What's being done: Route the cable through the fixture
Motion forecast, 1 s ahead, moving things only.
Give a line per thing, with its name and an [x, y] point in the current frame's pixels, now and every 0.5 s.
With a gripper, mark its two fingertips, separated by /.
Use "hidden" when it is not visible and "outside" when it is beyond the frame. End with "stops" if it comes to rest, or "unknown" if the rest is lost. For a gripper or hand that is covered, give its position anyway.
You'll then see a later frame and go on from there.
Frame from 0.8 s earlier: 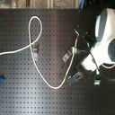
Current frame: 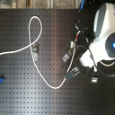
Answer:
robot gripper: [76, 26]/[66, 77] [75, 28]/[72, 82] [74, 31]/[76, 84]

